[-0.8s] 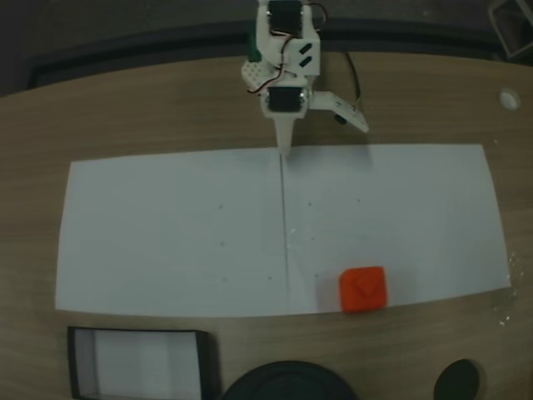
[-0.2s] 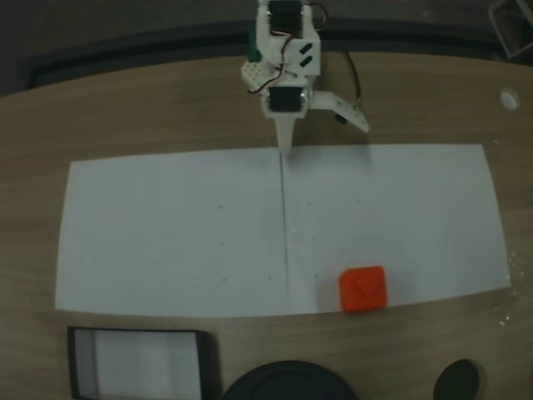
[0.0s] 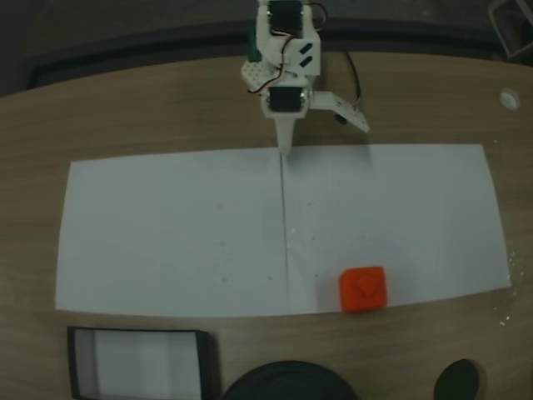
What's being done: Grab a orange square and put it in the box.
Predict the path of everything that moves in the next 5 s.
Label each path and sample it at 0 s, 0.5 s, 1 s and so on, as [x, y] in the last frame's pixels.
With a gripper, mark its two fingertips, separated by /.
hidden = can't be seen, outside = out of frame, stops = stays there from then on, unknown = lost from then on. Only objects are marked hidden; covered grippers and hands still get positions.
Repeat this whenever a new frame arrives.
orange cube: [363, 289] [363, 289] [363, 289] [363, 289] [363, 289] [363, 289] [363, 289] [363, 289] [310, 288] [181, 284] [112, 295]
gripper: [288, 172]/[288, 172] [288, 172]/[288, 172] [289, 173]/[289, 173] [341, 130]/[332, 143] [367, 239]/[350, 213] [369, 301]/[355, 261] [390, 297]/[367, 247] [373, 303]/[355, 252] [372, 314]/[365, 292] [109, 324]/[129, 311] [102, 339]/[121, 325]

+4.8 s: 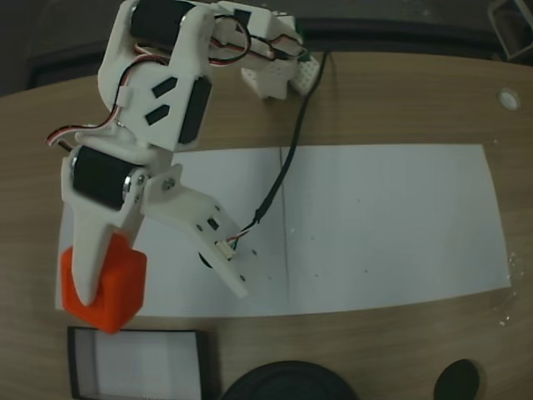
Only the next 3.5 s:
orange cube: [103, 282] [125, 316] [146, 351] [137, 357] [121, 357] stops
gripper: [72, 307]/[95, 298] [116, 367]/[131, 353] [138, 389]/[151, 375] [129, 382]/[153, 356] [133, 368]/[156, 347] [202, 124]/[206, 129] outside outside

